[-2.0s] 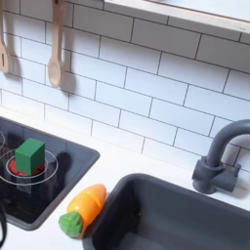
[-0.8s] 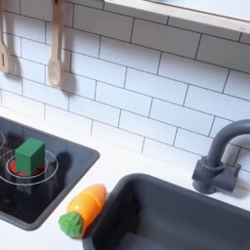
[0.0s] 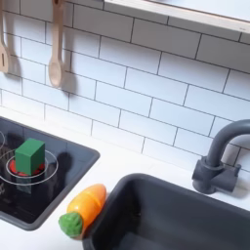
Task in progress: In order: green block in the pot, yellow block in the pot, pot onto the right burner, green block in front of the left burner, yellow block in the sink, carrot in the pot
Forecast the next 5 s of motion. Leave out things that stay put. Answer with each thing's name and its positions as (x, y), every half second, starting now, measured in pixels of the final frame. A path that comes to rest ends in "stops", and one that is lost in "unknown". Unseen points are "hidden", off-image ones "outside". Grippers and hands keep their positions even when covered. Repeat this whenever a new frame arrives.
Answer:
gripper: outside outside outside outside outside outside (11, 122) (26, 121) (27, 124) (28, 132) (23, 144)

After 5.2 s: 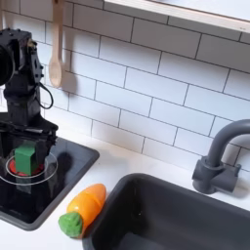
green block: (30, 157) (30, 157) (30, 157) (30, 157) (26, 153) (17, 141) hidden hidden hidden hidden hidden
gripper: (22, 148) (25, 154) (26, 159) (28, 158) (27, 157) (23, 143) (3, 130) outside outside outside outside

